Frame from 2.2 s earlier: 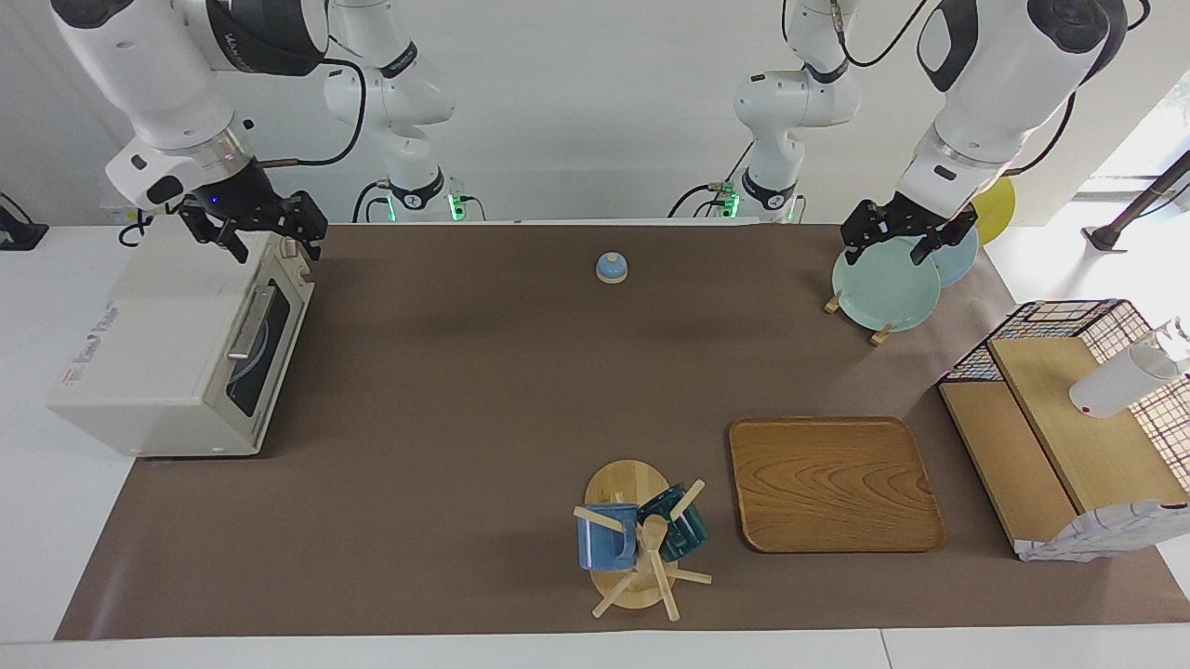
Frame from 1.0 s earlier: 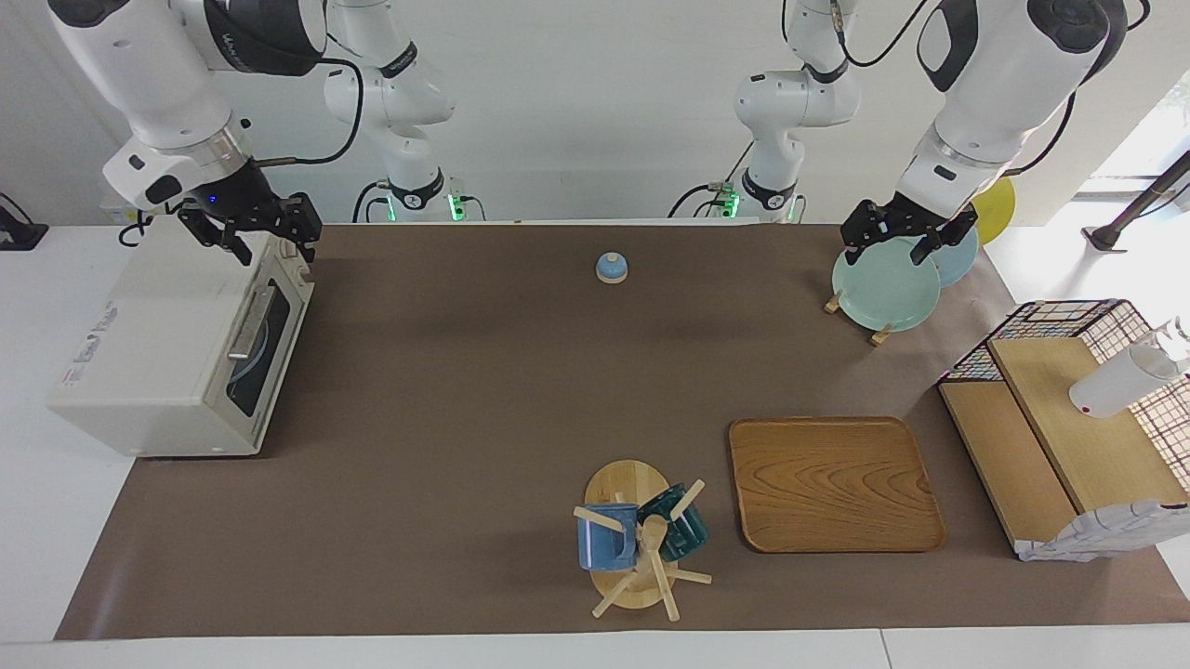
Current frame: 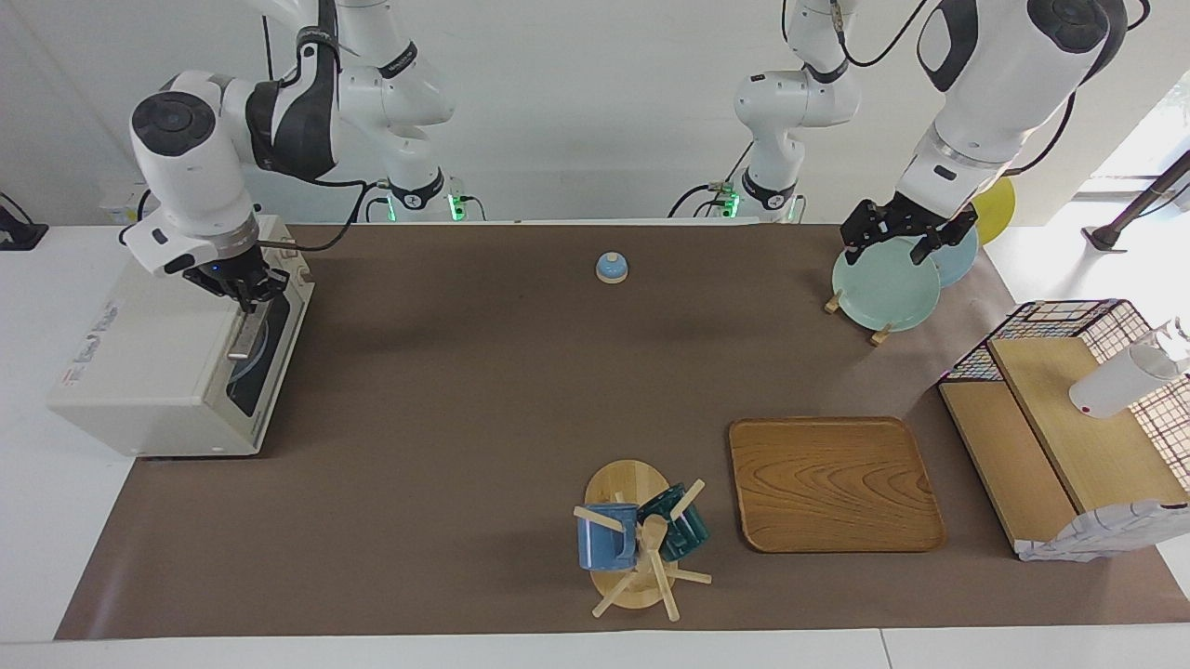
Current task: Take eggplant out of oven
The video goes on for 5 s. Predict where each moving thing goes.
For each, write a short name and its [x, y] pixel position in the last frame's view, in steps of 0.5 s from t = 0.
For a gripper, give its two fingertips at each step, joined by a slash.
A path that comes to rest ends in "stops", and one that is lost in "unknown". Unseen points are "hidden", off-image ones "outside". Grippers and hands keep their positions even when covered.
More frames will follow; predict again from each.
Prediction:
toaster oven door: [264, 351] [265, 351] [279, 357] [303, 366] [317, 372] stops
light blue plate: [236, 347] [236, 347] [238, 347] [248, 347] [256, 349] [260, 351] stops
dark purple eggplant: hidden hidden [232, 342] [242, 343] [254, 344] [265, 344] stops
robot's right gripper: [248, 308]/[249, 309] [249, 315]/[250, 315] [291, 324]/[291, 324] [349, 359]/[350, 359] [370, 377]/[370, 377] [374, 389]/[375, 389] [360, 368]/[381, 370] [313, 341]/[330, 344] [306, 346]/[322, 348] stops

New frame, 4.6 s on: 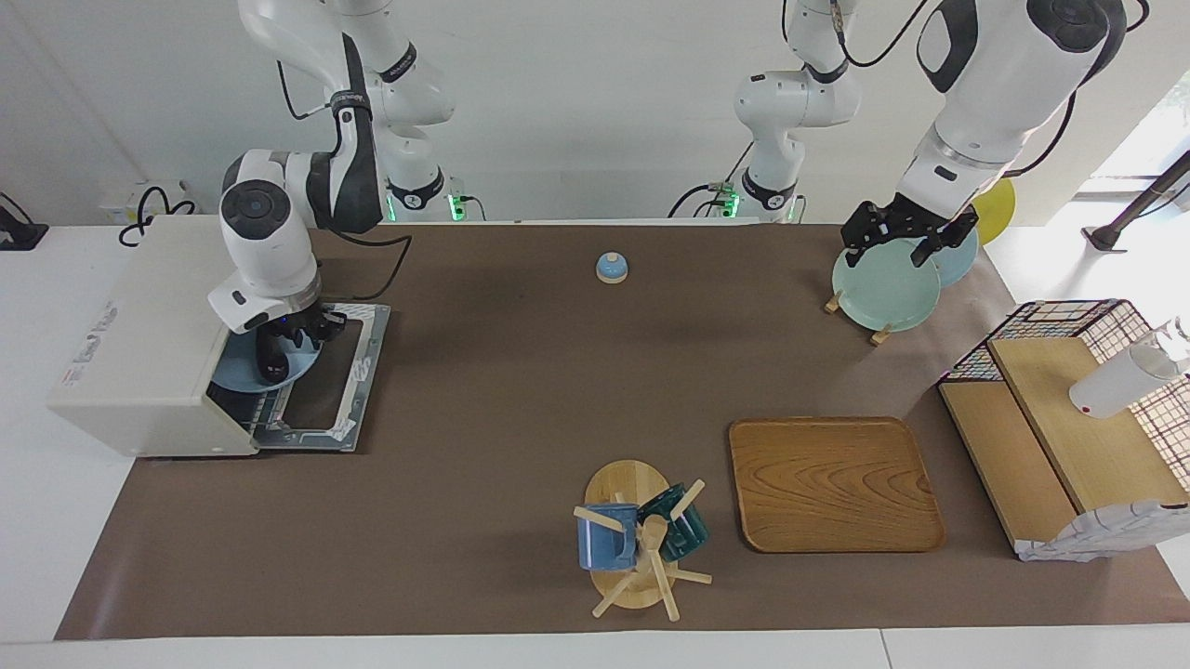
light blue plate: [266, 349] [266, 349] [266, 349] [267, 351] [358, 348] [528, 373] [585, 378] [617, 379] stops
dark purple eggplant: [271, 346] [267, 346] [267, 346] [271, 346] [341, 347] [506, 371] [572, 375] [612, 377] stops
robot's left gripper: [854, 263]/[915, 261] [856, 265]/[917, 263] [856, 265]/[917, 264] [856, 265]/[917, 264] [857, 266]/[918, 265] [857, 266]/[918, 265] [858, 268]/[920, 267] [858, 269]/[920, 268] [849, 278]/[910, 276] [750, 318]/[809, 320] [635, 356]/[689, 365]
robot's right gripper: [299, 343]/[315, 345] [302, 344]/[319, 345] [310, 351]/[327, 352] [317, 348]/[319, 348] [413, 340]/[414, 340] [583, 369]/[584, 369] [658, 379]/[659, 379] [661, 378]/[689, 382] [558, 370]/[559, 370] [417, 381]/[417, 381] [394, 378]/[395, 378]

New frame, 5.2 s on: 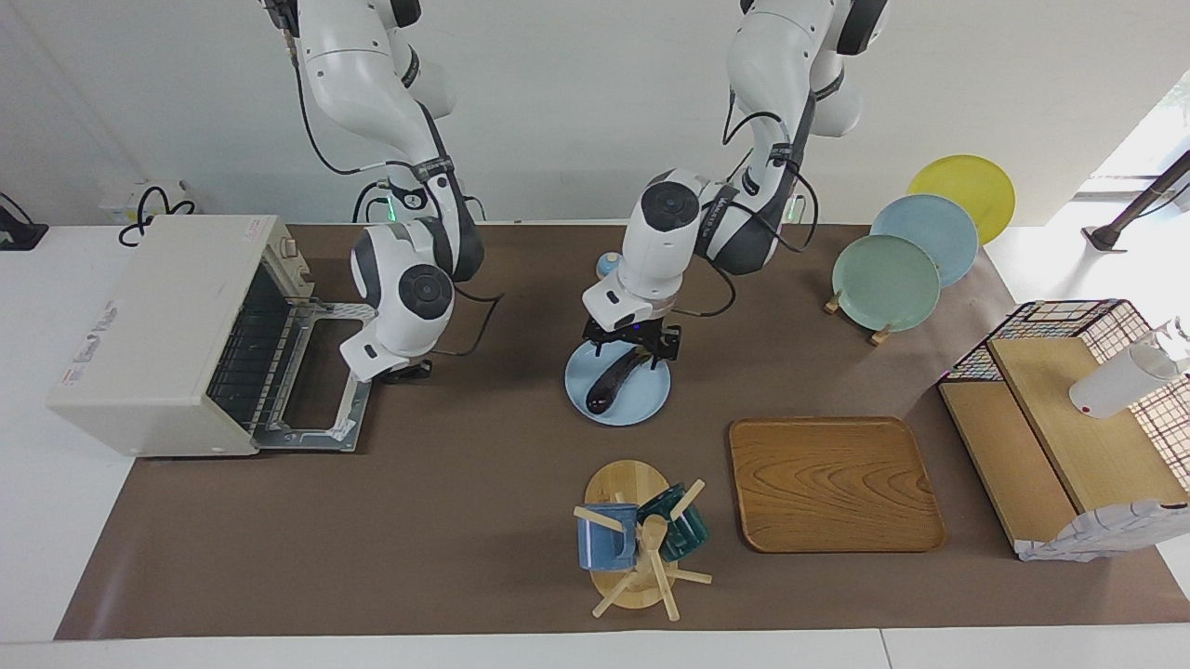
toaster oven door: [324, 375] [322, 374] [310, 367] [283, 357] [266, 353] stops
dark purple eggplant: [615, 379] [615, 379] [614, 380] [617, 385] [664, 403] [765, 434] [820, 472] [835, 483] [830, 479] stops
robot's left gripper: [600, 357]/[650, 369] [582, 364]/[629, 378] [588, 371]/[630, 383] [606, 381]/[622, 385] [644, 391]/[661, 394] [771, 427]/[788, 425] [821, 475]/[837, 472] [817, 476]/[833, 473] [819, 467]/[870, 459] [874, 355]/[931, 346] [862, 267]/[920, 259]
robot's right gripper: [384, 379]/[384, 379] [376, 377]/[376, 378] [360, 354]/[360, 354] [310, 324]/[310, 324] [268, 313]/[268, 313] [265, 301]/[266, 301] [272, 274]/[288, 274] [257, 271]/[321, 269] [264, 278]/[330, 275] [268, 274]/[334, 273] [250, 269]/[315, 273]

